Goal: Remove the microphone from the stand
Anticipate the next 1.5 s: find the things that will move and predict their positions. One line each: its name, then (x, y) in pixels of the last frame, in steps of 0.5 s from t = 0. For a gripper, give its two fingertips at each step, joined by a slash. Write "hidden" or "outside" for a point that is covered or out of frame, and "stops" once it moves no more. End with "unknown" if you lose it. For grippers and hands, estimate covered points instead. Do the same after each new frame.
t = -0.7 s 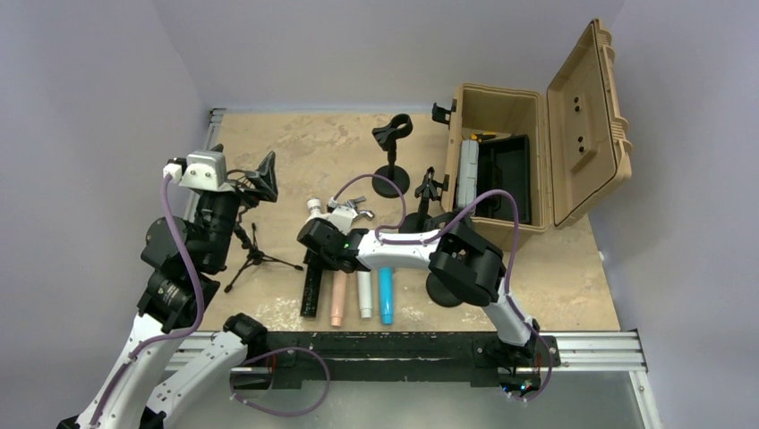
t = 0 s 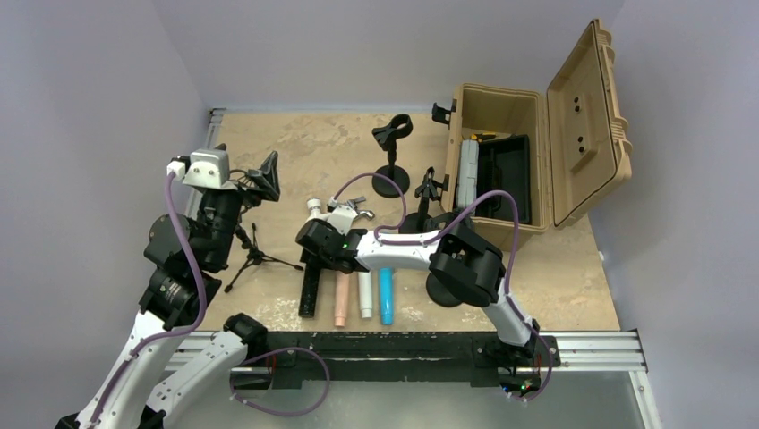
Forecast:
robot's left gripper: (227, 143)/(274, 150) (238, 142)/(284, 150) (244, 145)/(289, 155) (201, 174)/(247, 183)
robot's right gripper: (308, 254)/(328, 258) (307, 232)/(330, 234) (371, 180)/(395, 176) (503, 162)/(527, 164)

